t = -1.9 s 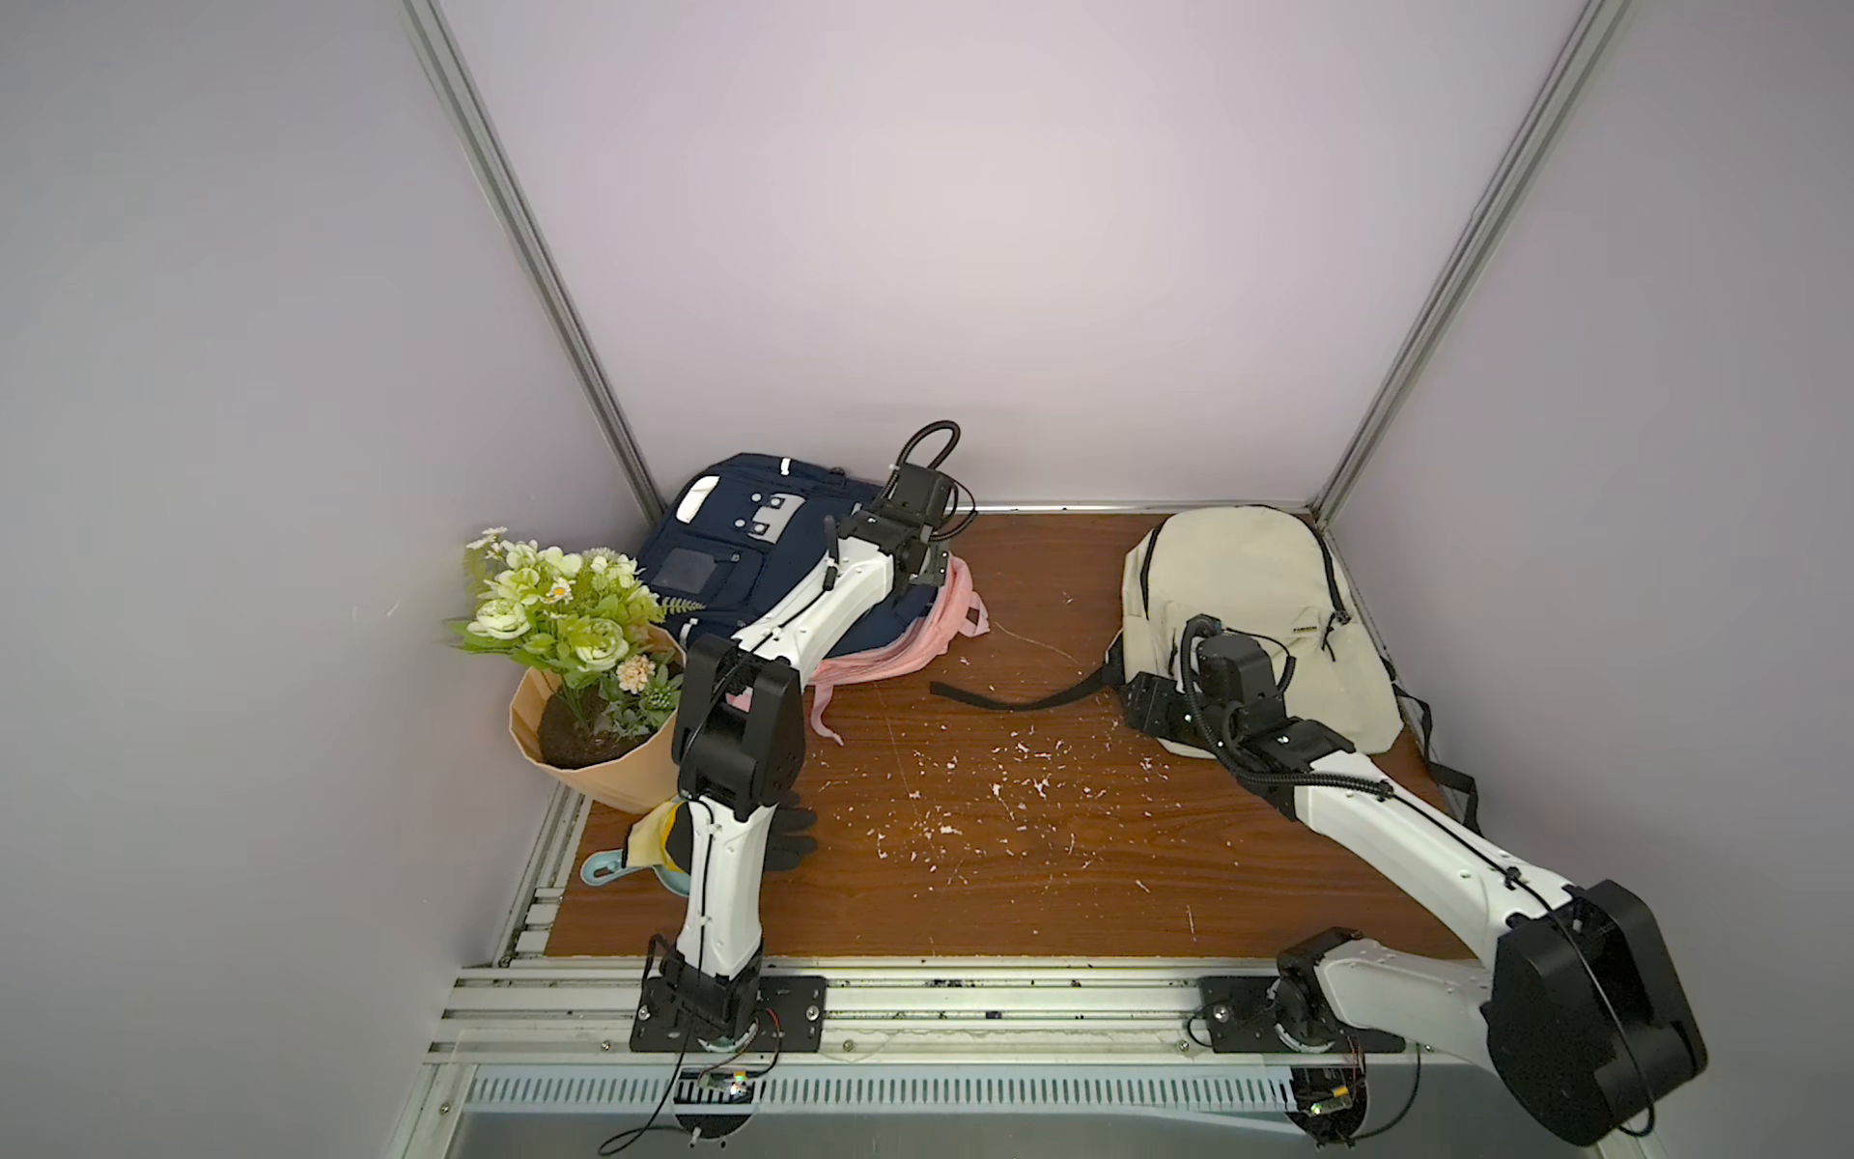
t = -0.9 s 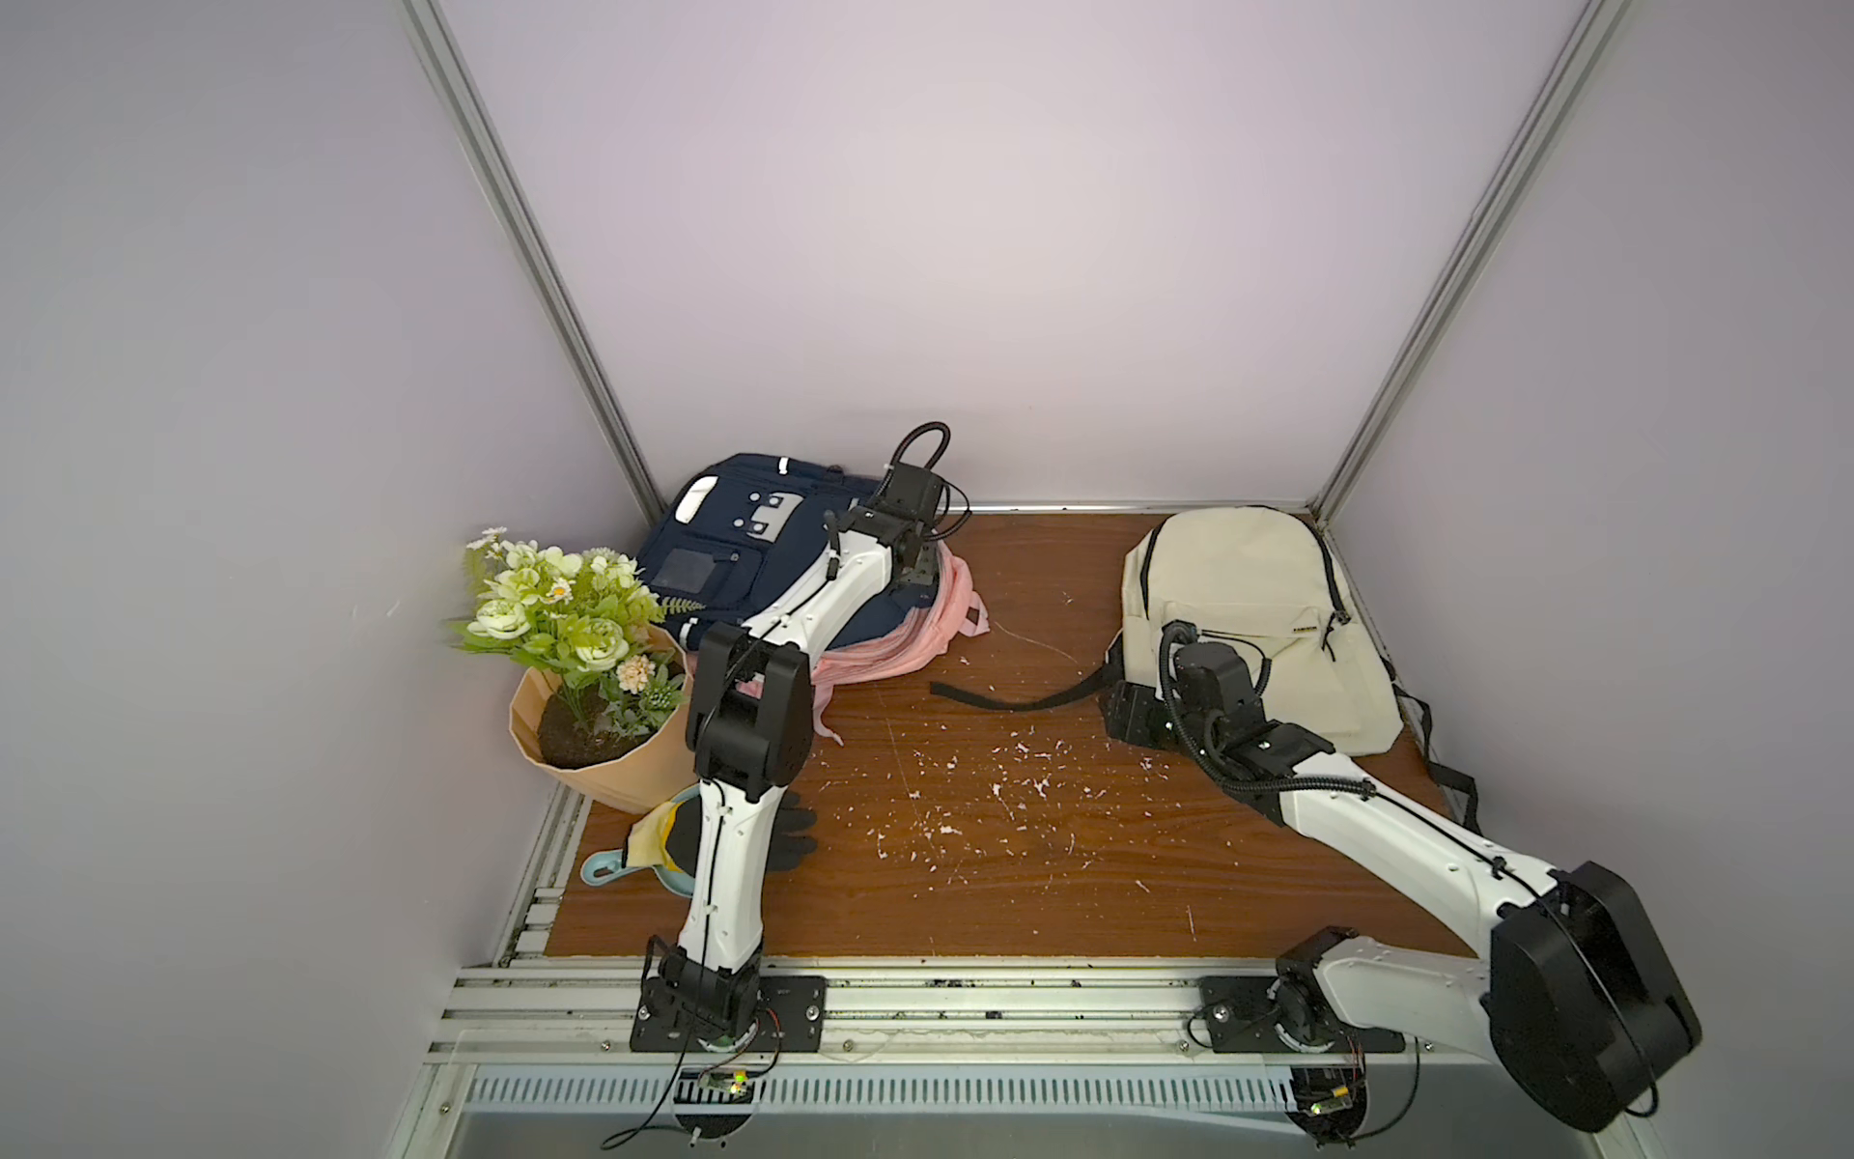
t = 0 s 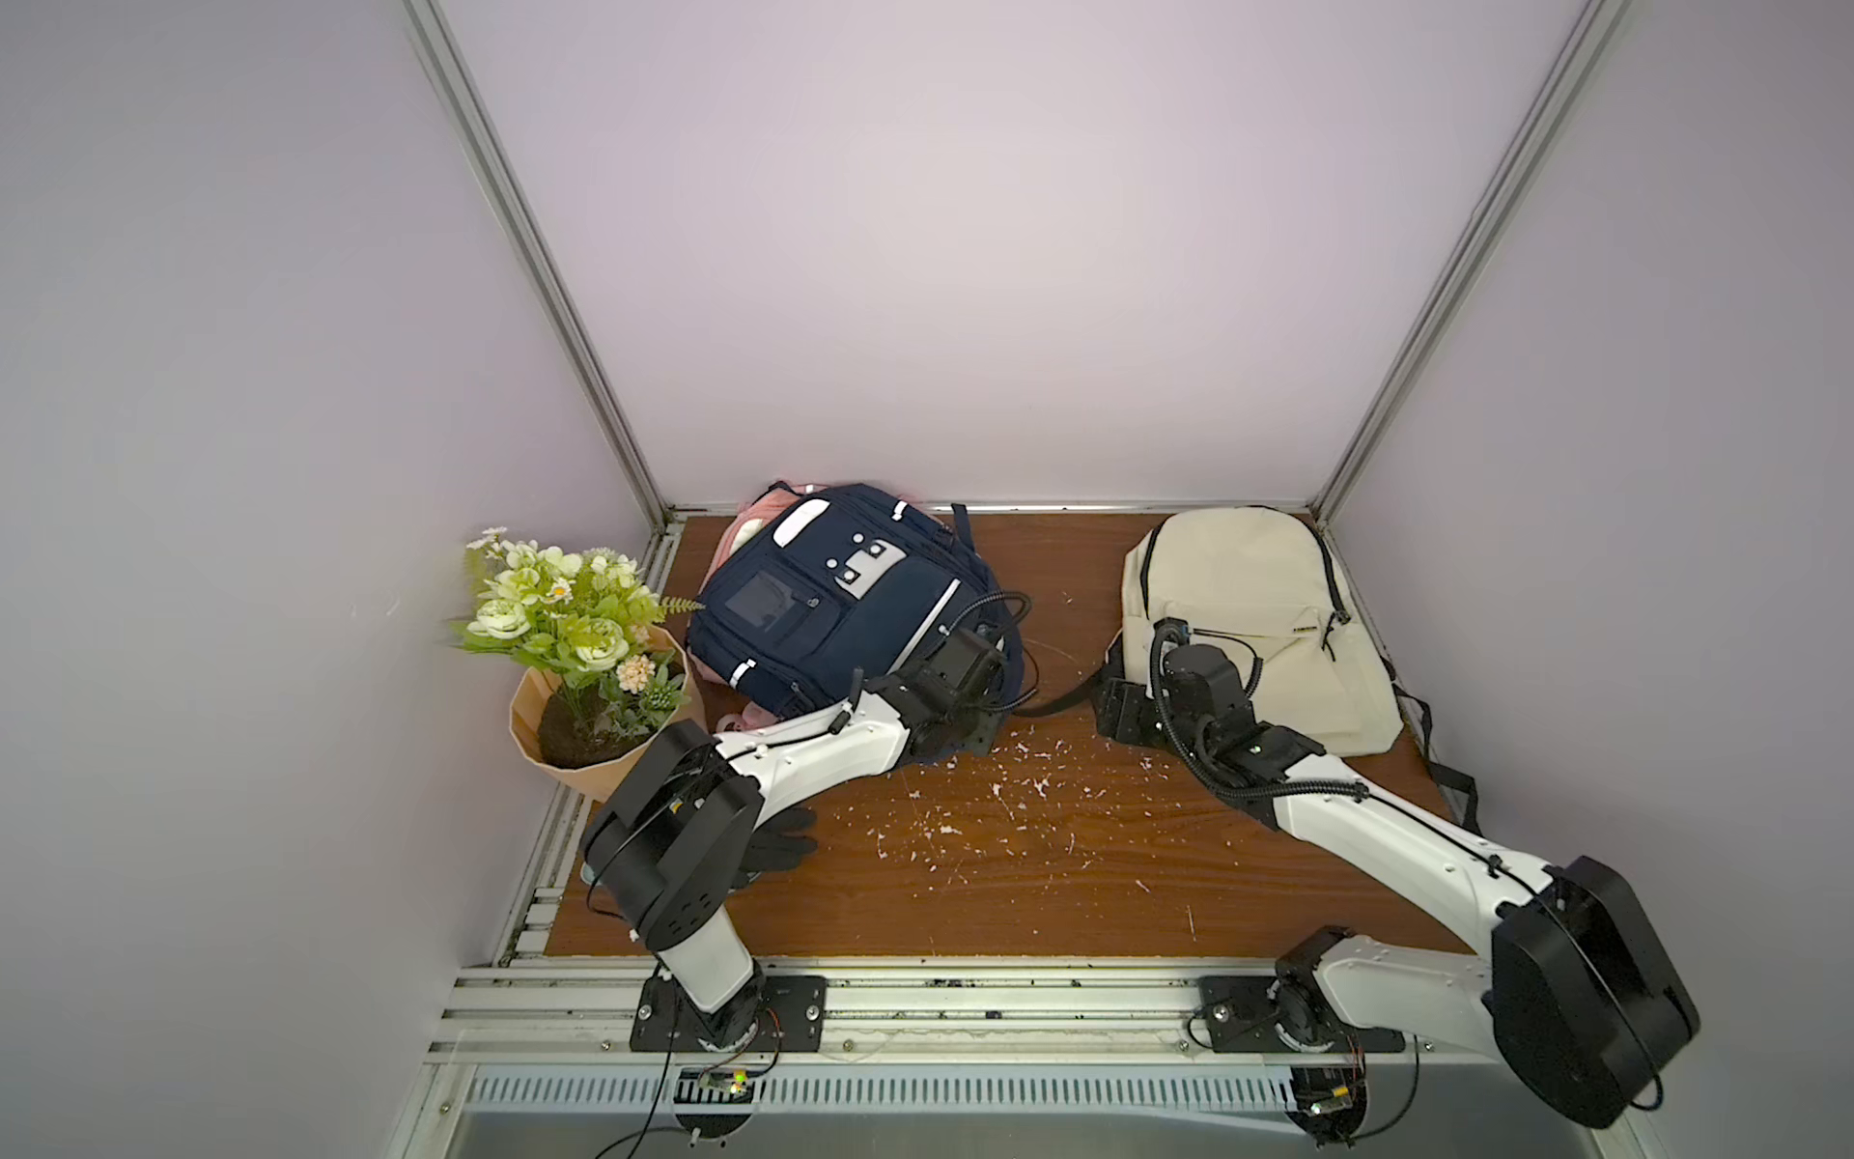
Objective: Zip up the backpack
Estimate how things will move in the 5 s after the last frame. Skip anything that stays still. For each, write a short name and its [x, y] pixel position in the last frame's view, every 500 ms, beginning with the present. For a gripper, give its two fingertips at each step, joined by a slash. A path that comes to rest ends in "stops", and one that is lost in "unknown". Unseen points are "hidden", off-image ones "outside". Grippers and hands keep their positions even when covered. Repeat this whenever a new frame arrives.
navy blue backpack: [855, 608] [855, 614] [853, 617] [858, 614] [894, 630] [936, 666] [935, 669] [933, 667] [934, 666] [936, 666] [960, 664]
left gripper: [988, 727]/[982, 742] [921, 715]/[914, 735] [849, 701]/[841, 719] [851, 686]/[845, 701] [886, 693]/[880, 707] [921, 713]/[915, 731] [931, 684]/[925, 707] [934, 701]/[926, 721] [929, 710]/[921, 730] [919, 715]/[910, 736] [943, 716]/[934, 731]
right gripper: [1098, 724]/[1104, 698] [1052, 704]/[1056, 677] [1000, 675]/[1001, 651] [986, 683]/[989, 664] [1023, 719]/[1026, 701] [1067, 754]/[1070, 735] [1068, 742]/[1071, 721] [1058, 742]/[1061, 721] [1054, 740]/[1057, 719] [1054, 736]/[1057, 716] [1049, 650]/[1052, 629]

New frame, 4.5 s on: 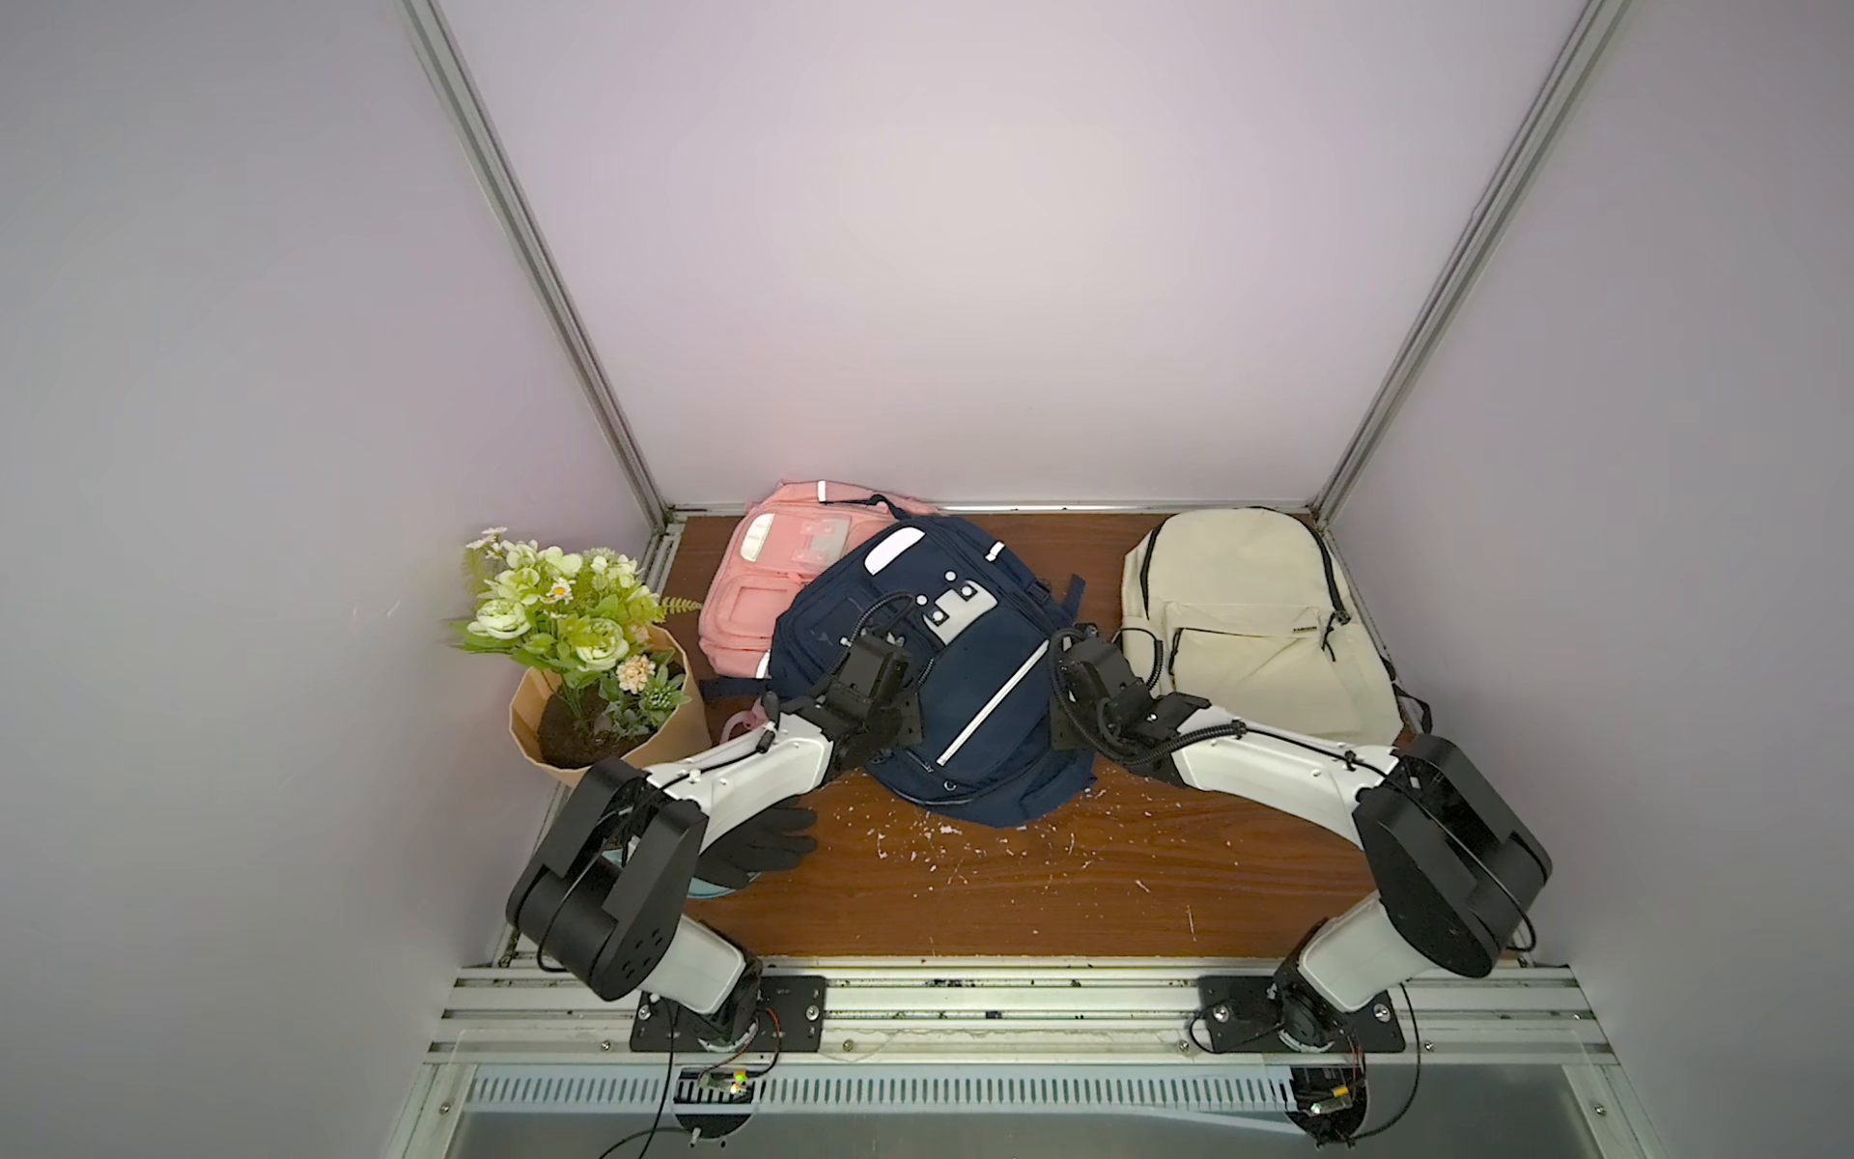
navy blue backpack: [936, 666] [962, 664] [962, 637] stops
left gripper: [918, 716]/[910, 736] [944, 716]/[936, 730] [965, 681]/[956, 695] [957, 694]/[948, 709] [949, 708]/[940, 722] stops
right gripper: [1054, 736]/[1057, 716] [1049, 643]/[1052, 623] [1017, 739]/[1020, 719] [1004, 751]/[1009, 732] [992, 763]/[997, 745] stops

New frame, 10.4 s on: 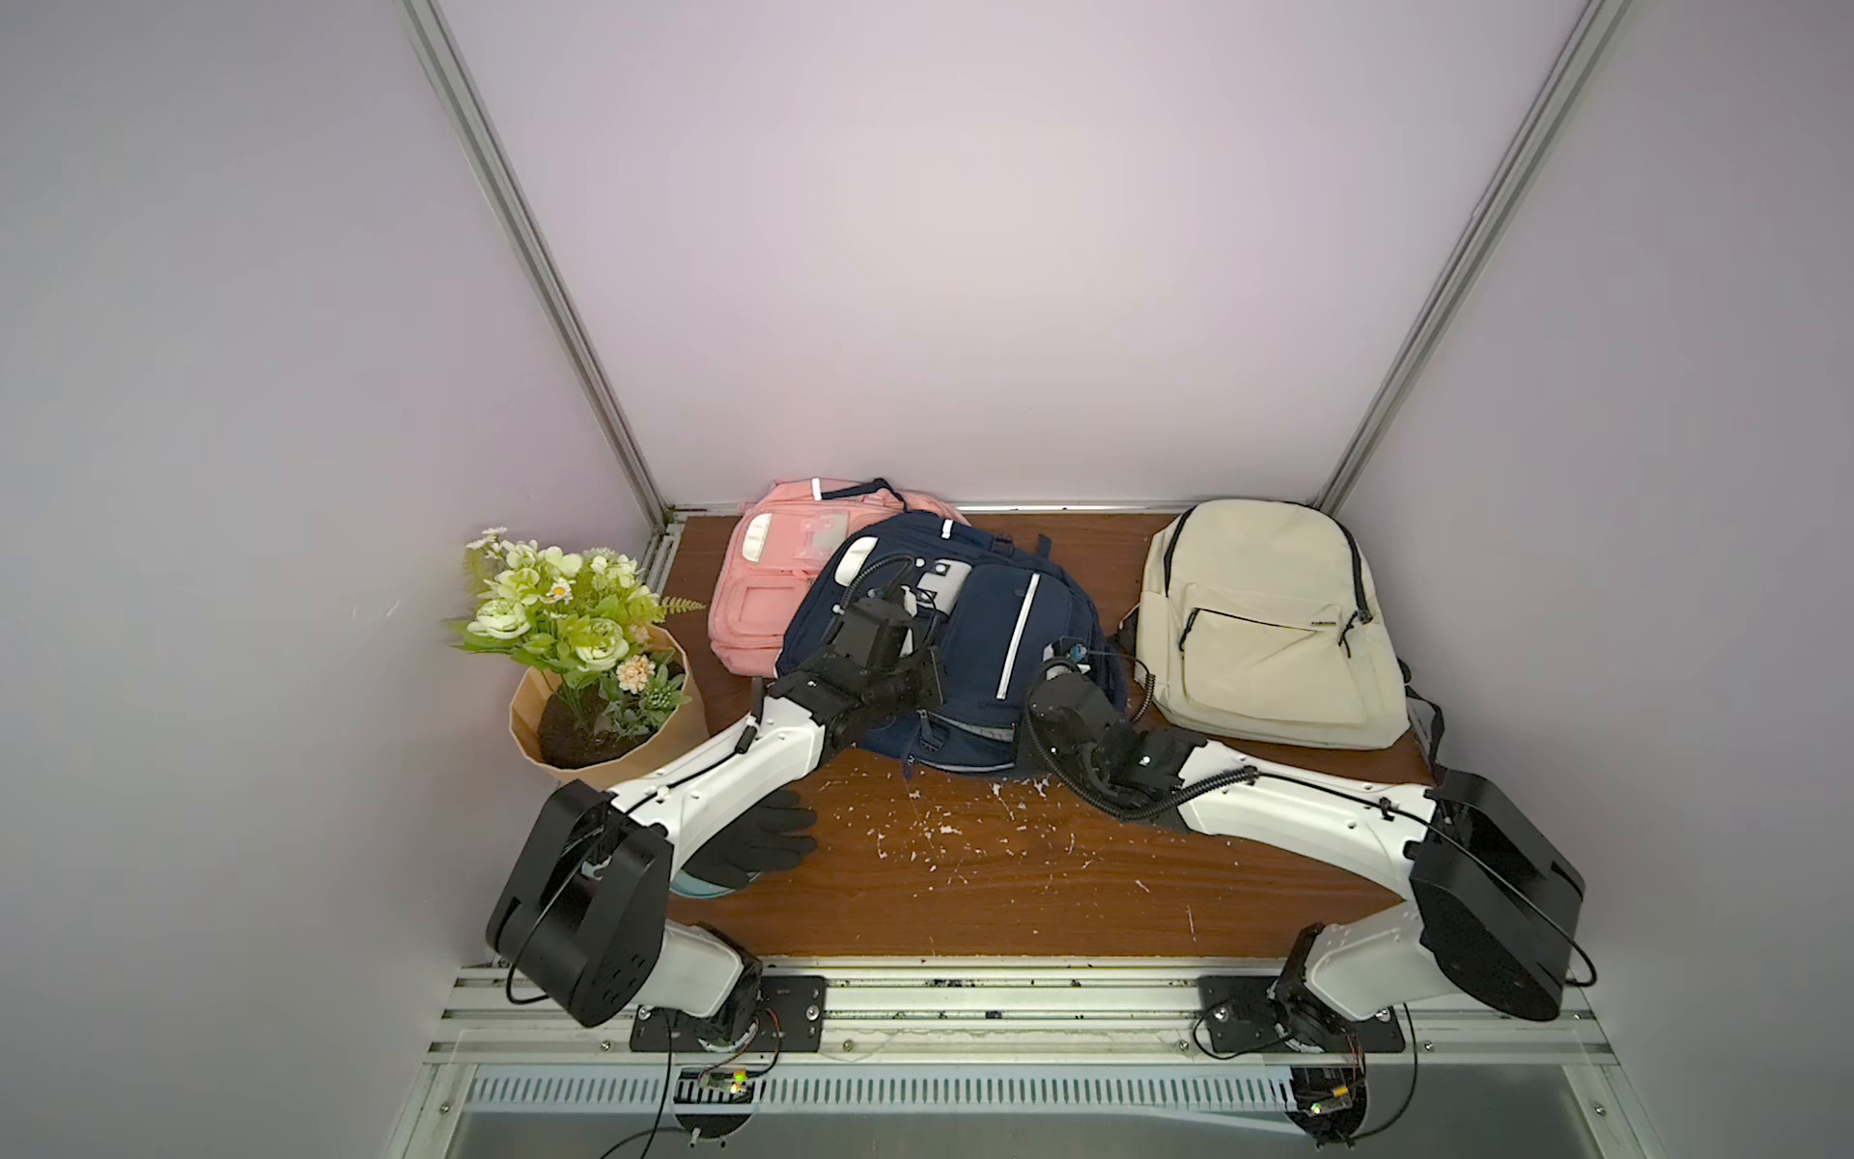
left gripper: [936, 681]/[927, 695] [928, 656]/[920, 671] [901, 704]/[892, 721] [901, 720]/[893, 734] [904, 714]/[895, 728] [914, 680]/[905, 694] [903, 680]/[895, 695] [888, 714]/[879, 728] [890, 719]/[882, 733] [893, 719]/[884, 733] [905, 711]/[896, 725]
right gripper: [1017, 753]/[1023, 736] [991, 751]/[996, 734] [950, 781]/[955, 764] [931, 792]/[937, 774] [958, 783]/[964, 766] [961, 760]/[967, 743] [941, 762]/[947, 745] [931, 786]/[937, 769] [941, 793]/[947, 775] [957, 797]/[963, 777] [939, 791]/[944, 773]

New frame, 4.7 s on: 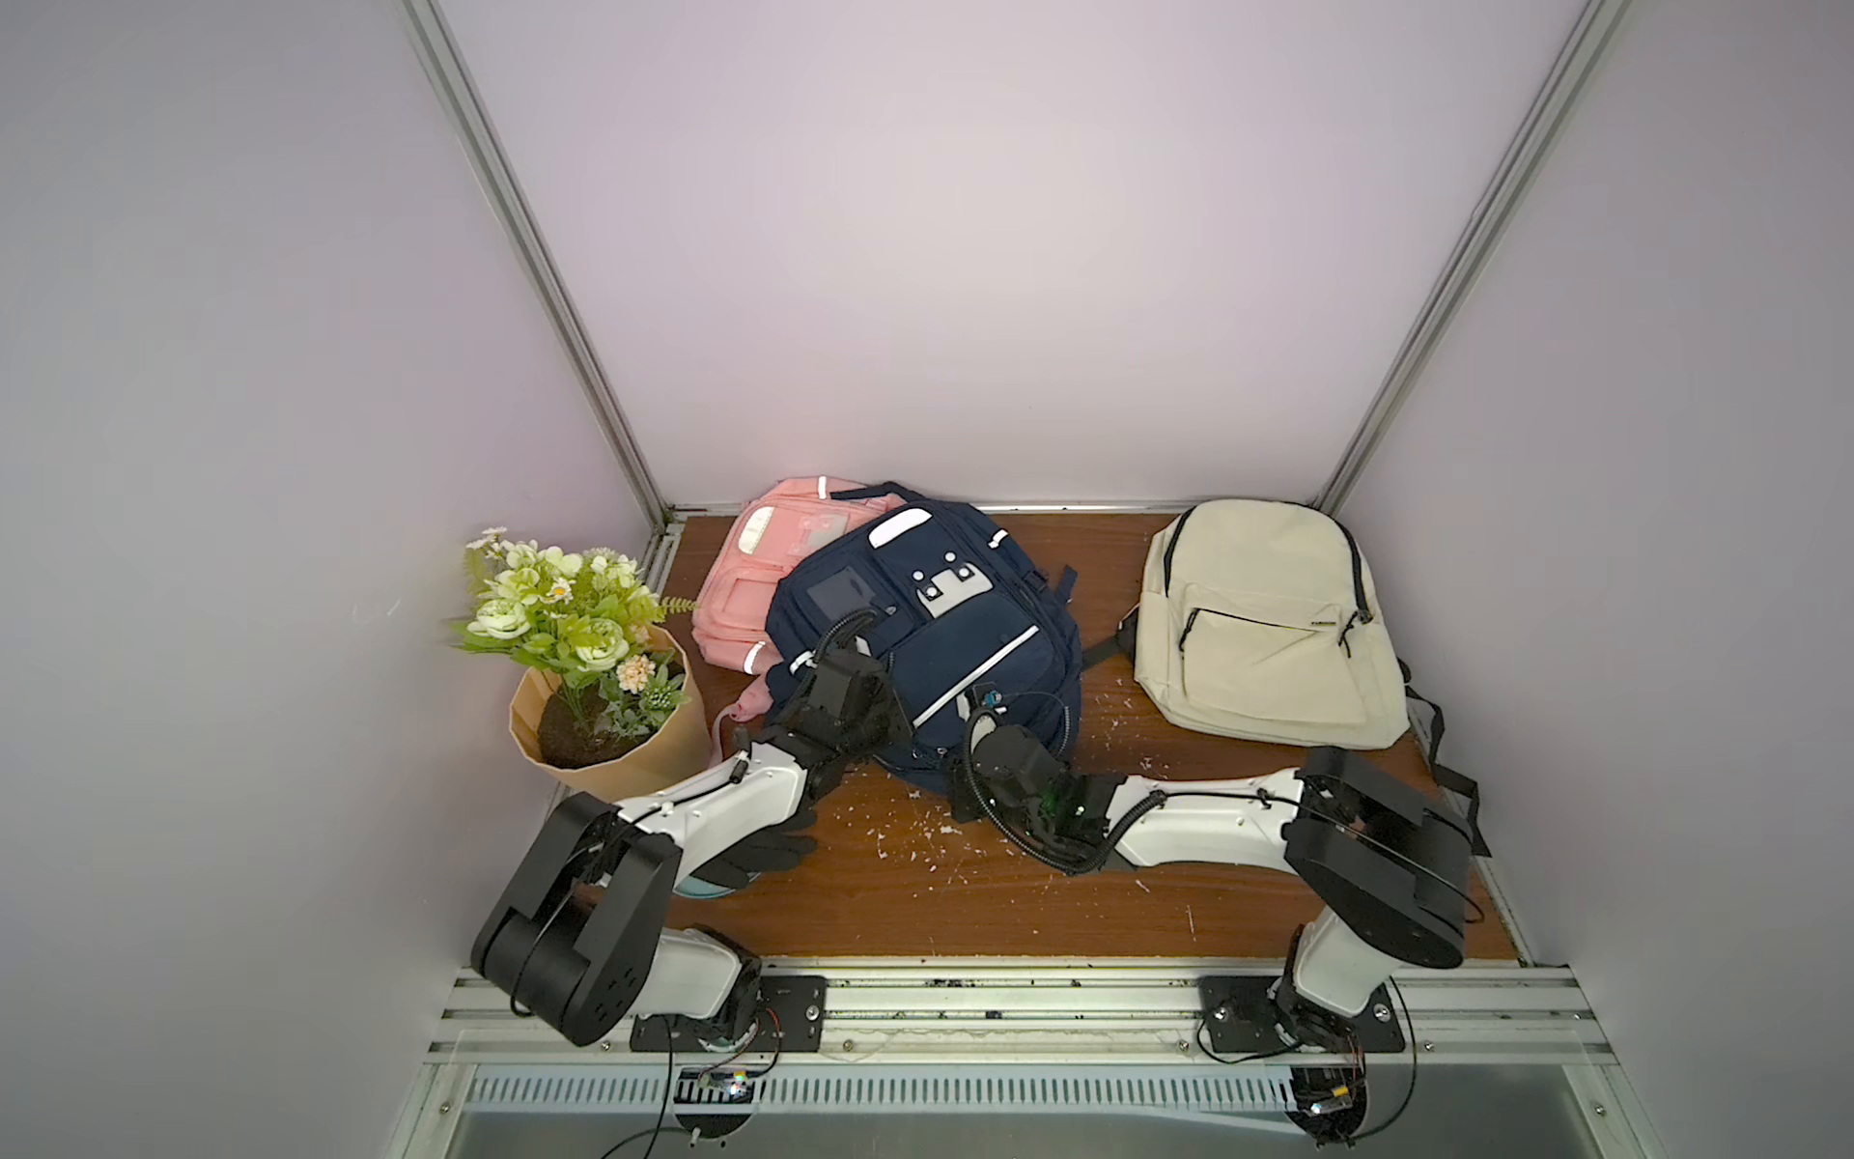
navy blue backpack: [927, 643] [933, 635] [936, 640] [934, 639] [934, 637] [929, 642] [919, 653] [913, 664] [910, 666] [905, 671] [897, 677]
left gripper: [895, 719]/[886, 733] [910, 707]/[901, 721] [913, 710]/[904, 724] [911, 708]/[902, 723] [908, 704]/[899, 718] [891, 706]/[882, 722] [882, 730]/[874, 747] [888, 759]/[879, 777] [882, 758]/[874, 777] [893, 754]/[884, 777] [950, 752]/[941, 779]
right gripper: [950, 797]/[956, 777] [933, 788]/[938, 771] [997, 774]/[1002, 756] [965, 777]/[971, 760] [952, 775]/[958, 757] [975, 764]/[981, 747] [970, 779]/[976, 761] [944, 808]/[950, 791] [968, 790]/[974, 773] [1007, 758]/[1013, 740] [996, 763]/[1001, 743]

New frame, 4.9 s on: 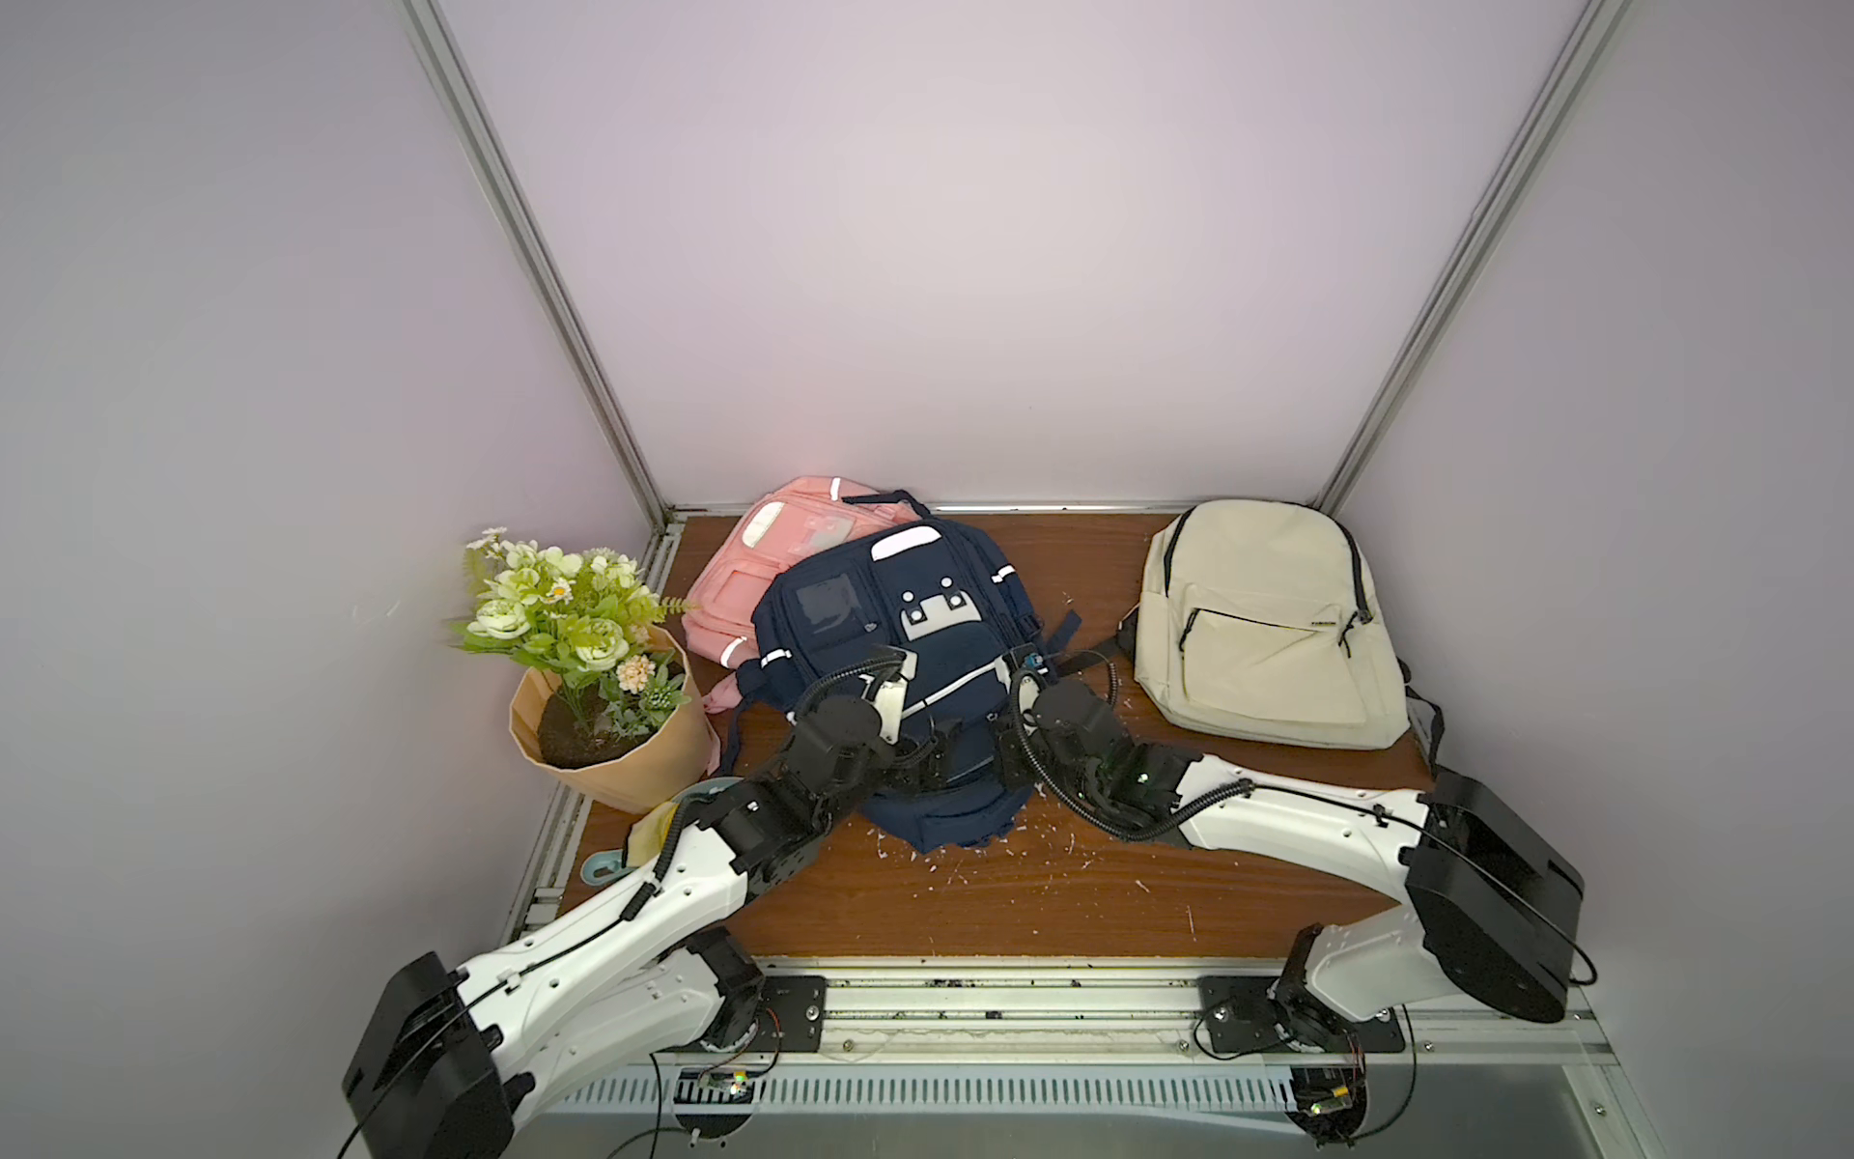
left gripper: [947, 748]/[938, 777] [959, 760]/[950, 782] [959, 761]/[950, 780] [955, 762]/[946, 781] [968, 749]/[960, 770] [973, 748]/[964, 768] [969, 755]/[961, 776] [965, 765]/[956, 785] [963, 756]/[954, 777] [953, 739]/[944, 762] [857, 681]/[849, 704]
right gripper: [997, 762]/[1002, 742] [993, 760]/[999, 743] [999, 739]/[1003, 721] [1007, 732]/[1010, 715] [991, 753]/[996, 736] [990, 740]/[994, 723] [997, 723]/[996, 706] [1005, 707]/[999, 690] [1011, 695]/[1007, 678] [1023, 684]/[1020, 666] [1052, 681]/[1049, 655]

